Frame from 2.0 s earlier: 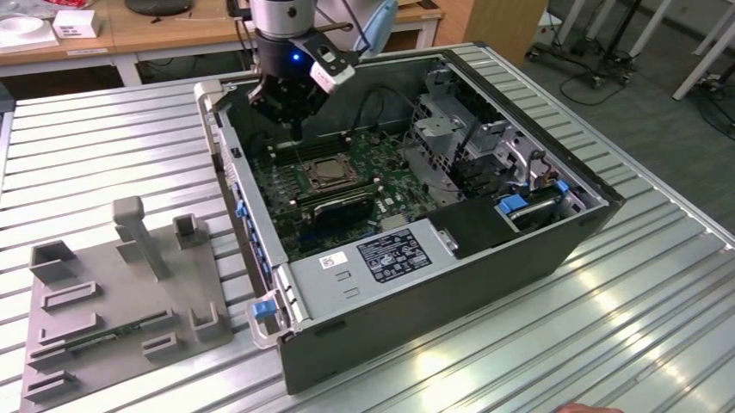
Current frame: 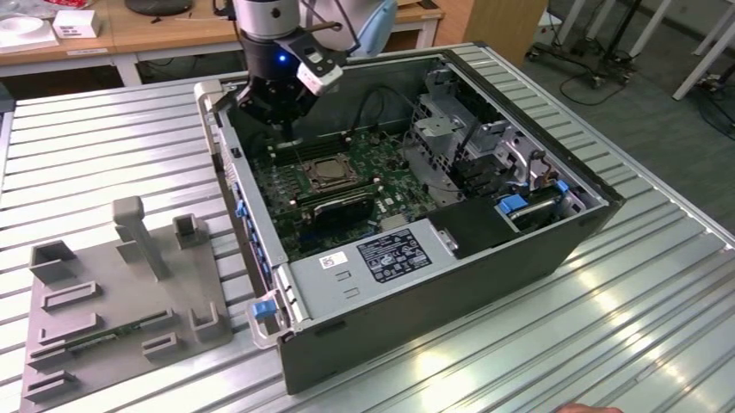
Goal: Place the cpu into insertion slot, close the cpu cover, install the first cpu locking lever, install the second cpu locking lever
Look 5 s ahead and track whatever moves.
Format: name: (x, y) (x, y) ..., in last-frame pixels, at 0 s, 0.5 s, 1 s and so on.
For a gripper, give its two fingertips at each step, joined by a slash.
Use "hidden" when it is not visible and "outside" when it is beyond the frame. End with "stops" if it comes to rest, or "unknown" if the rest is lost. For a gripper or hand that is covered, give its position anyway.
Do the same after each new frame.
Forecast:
gripper: (289, 140)/(289, 140) (286, 141)/(286, 141) (285, 142)/(284, 142) (284, 142)/(284, 142) (284, 143)/(284, 143) (284, 143)/(283, 143) (283, 142)/(283, 142) (284, 141)/(283, 142) (289, 140)/(288, 140) (297, 139)/(296, 139) (306, 137)/(306, 137)

